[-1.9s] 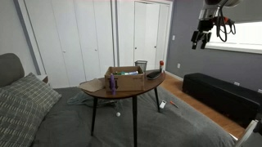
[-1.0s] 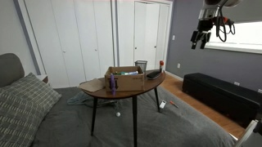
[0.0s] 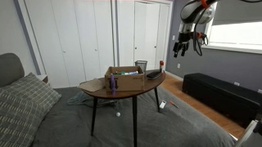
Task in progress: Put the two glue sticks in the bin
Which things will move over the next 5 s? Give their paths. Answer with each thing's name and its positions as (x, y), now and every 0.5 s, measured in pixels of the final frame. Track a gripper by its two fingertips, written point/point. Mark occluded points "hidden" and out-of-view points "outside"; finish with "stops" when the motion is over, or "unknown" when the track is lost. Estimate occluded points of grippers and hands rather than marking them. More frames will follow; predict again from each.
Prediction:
orange-capped glue stick: (162, 68) (162, 68) (162, 68) (162, 68) (162, 68) (160, 66) (156, 60) (154, 56) (151, 55) (147, 57) (143, 59)
gripper: (182, 56)/(176, 57) (175, 59)/(169, 61) (170, 61)/(164, 63) (167, 63)/(162, 64) (164, 63)/(161, 64) (162, 63)/(160, 63) (158, 54)/(156, 54) (156, 53)/(154, 53) (153, 51)/(151, 51) (147, 50)/(145, 50) (145, 55)/(143, 55)

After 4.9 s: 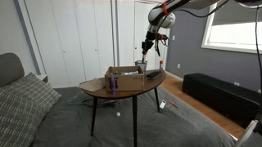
orange-capped glue stick: (144, 58) (142, 63) (141, 66) (139, 67) stops
gripper: (146, 53)/(144, 53) (144, 58)/(142, 59) (143, 61)/(141, 61) (145, 54)/(139, 55) (155, 48)/(149, 48) (163, 52)/(157, 52) (168, 57)/(162, 57) (170, 59)/(164, 59) (169, 61)/(163, 61) (167, 62)/(161, 63) (164, 63)/(160, 64)

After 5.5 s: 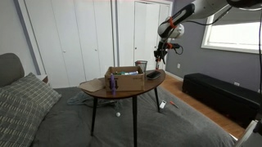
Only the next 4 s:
orange-capped glue stick: (158, 64) (150, 56) (142, 52) (142, 56) (142, 60) (142, 64) (141, 67) stops
gripper: (159, 61)/(157, 61) (151, 50)/(149, 50) (144, 49)/(142, 49) (144, 54)/(142, 54) (145, 57)/(142, 57) (145, 60)/(142, 61) (145, 58)/(140, 59) (148, 48)/(141, 49) (158, 41)/(151, 41)

